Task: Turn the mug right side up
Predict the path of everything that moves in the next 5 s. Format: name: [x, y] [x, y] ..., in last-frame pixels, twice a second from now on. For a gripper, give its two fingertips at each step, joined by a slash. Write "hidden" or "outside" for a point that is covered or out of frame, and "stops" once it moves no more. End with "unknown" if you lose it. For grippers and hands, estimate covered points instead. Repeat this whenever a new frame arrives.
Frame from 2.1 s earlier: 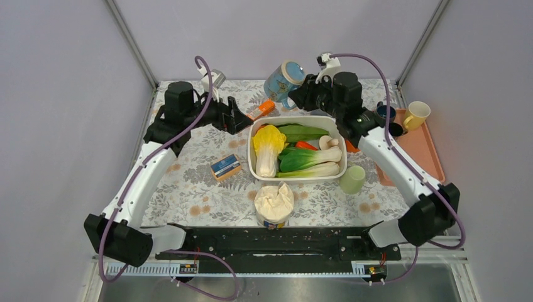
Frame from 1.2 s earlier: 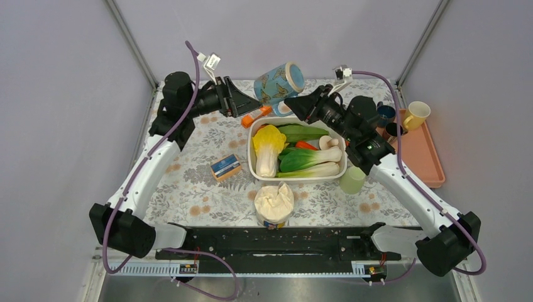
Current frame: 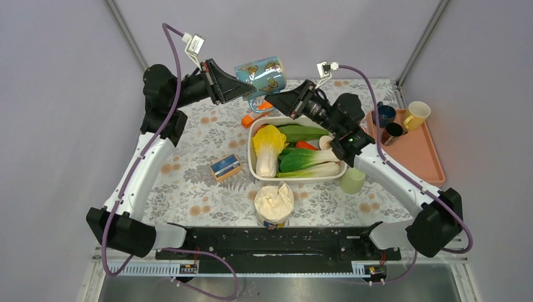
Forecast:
blue butterfly mug: [261, 80] [261, 112] [250, 132] [260, 147] hidden hidden hidden hidden [336, 113] [394, 126] [412, 130]
robot's left gripper: [255, 87]/[255, 87] [257, 116]/[258, 116] [249, 133]/[250, 134] [249, 153]/[249, 154] [244, 167]/[243, 168] [243, 167]/[242, 169] [246, 161]/[245, 163] [248, 131]/[244, 155] [240, 125]/[245, 154] [234, 130]/[242, 156] [233, 130]/[241, 155]
robot's right gripper: [265, 97]/[266, 97] [258, 131]/[263, 132] [263, 146]/[274, 147] [298, 103]/[315, 100] [257, 121]/[276, 112] [250, 146]/[266, 135] [254, 148]/[256, 146] [272, 138]/[274, 137] [351, 111]/[353, 112] [414, 135]/[417, 137] [437, 141]/[439, 143]

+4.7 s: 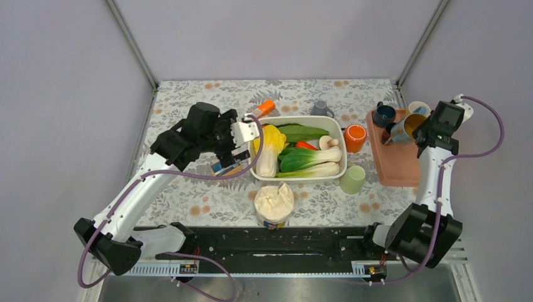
blue butterfly mug: [408, 127] [414, 132] [421, 137] [418, 138] [418, 136] [419, 135] stops
robot's right gripper: [422, 133]/[424, 135] [437, 142]/[439, 144] [437, 142]/[439, 144] [433, 142]/[435, 144] [428, 133]/[438, 140] [440, 116]/[457, 130] [333, 86]/[357, 81] [309, 98]/[329, 94] [310, 110]/[328, 105] [312, 116]/[327, 112] [312, 116]/[325, 112]

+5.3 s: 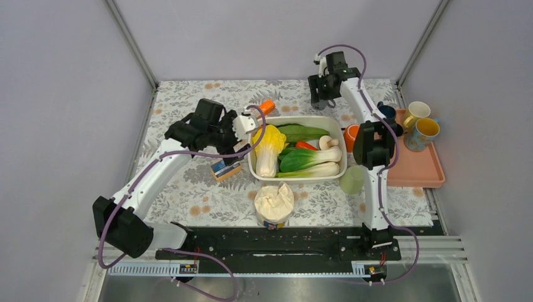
small grey mug: [321, 100] [311, 89] [296, 89] [282, 96] [277, 102] [266, 107] [262, 107] [263, 122] hidden [239, 159] hidden
robot's left gripper: [234, 136]/[243, 158] [240, 130]/[250, 143] [262, 113]/[268, 128] [264, 111]/[267, 129] [254, 100]/[259, 119] [264, 110]/[266, 123] [265, 118]/[265, 121] [261, 135]/[261, 138] [243, 166]/[242, 170] [237, 172]/[235, 175] [238, 172]/[236, 175]
robot's right gripper: [312, 102]/[327, 99] [307, 85]/[323, 85] [287, 91]/[298, 90] [268, 101]/[276, 100] [271, 101]/[279, 99] [259, 107]/[266, 105] [253, 108]/[257, 105] [262, 120]/[277, 115] [263, 98]/[283, 90] [244, 146]/[260, 135] [240, 153]/[256, 143]

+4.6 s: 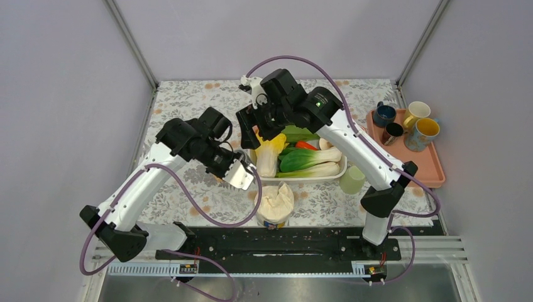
small grey mug: [239, 159] hidden hidden hidden [296, 147] [368, 142] [416, 140] [420, 144] [423, 147] stops
robot's left gripper: [238, 172]/[236, 175] [238, 171]/[236, 175] [242, 168]/[240, 171] [246, 150]/[239, 166] [241, 137]/[239, 158] [231, 134]/[237, 157] stops
robot's right gripper: [242, 146]/[258, 135] [241, 154]/[256, 144] [244, 160]/[249, 156] [257, 157]/[259, 155] [302, 134]/[305, 133] [400, 139]/[403, 140] [428, 144]/[431, 147] [432, 160]/[435, 163] [432, 157]/[434, 160] [430, 153]/[432, 156] [429, 153]/[432, 156]

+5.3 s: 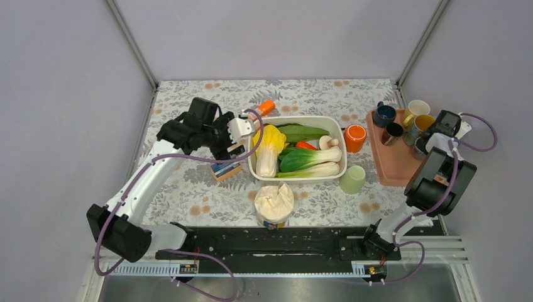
robot's right gripper: [426, 151]/[435, 159] [431, 149]/[439, 156] [435, 153]/[436, 154] [439, 155]/[440, 156] [437, 150]/[448, 160] [440, 117]/[461, 136] [351, 116]/[368, 110] [347, 125]/[359, 117] [344, 130]/[354, 122] [348, 138]/[358, 131] [348, 139]/[354, 135]

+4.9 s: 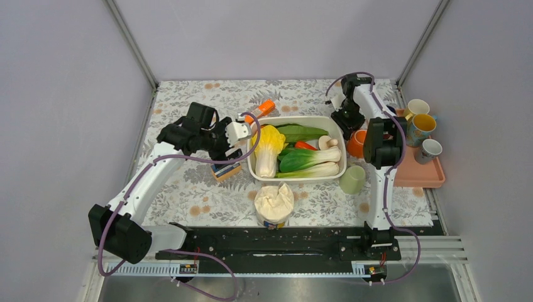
orange mug: [359, 144] [358, 146] [370, 122] [346, 110] [321, 114] [297, 118] [274, 122] [261, 142] [250, 161] stops
robot's left gripper: [228, 142]/[235, 162] [228, 142]/[235, 162] [229, 143]/[236, 162] [243, 129]/[252, 147] [258, 109]/[266, 125] [270, 118]/[273, 130] [272, 132]/[272, 133] [260, 144]/[260, 146] [245, 178]/[244, 180] [243, 179]/[241, 180] [245, 175]/[244, 177]
robot's right gripper: [347, 139]/[354, 134] [348, 138]/[350, 137] [364, 108]/[367, 107] [349, 96]/[353, 95] [293, 106]/[296, 104] [279, 106]/[281, 104] [273, 106]/[275, 103] [275, 122]/[293, 107] [267, 115]/[287, 105] [252, 154]/[266, 143] [255, 158]/[256, 157]

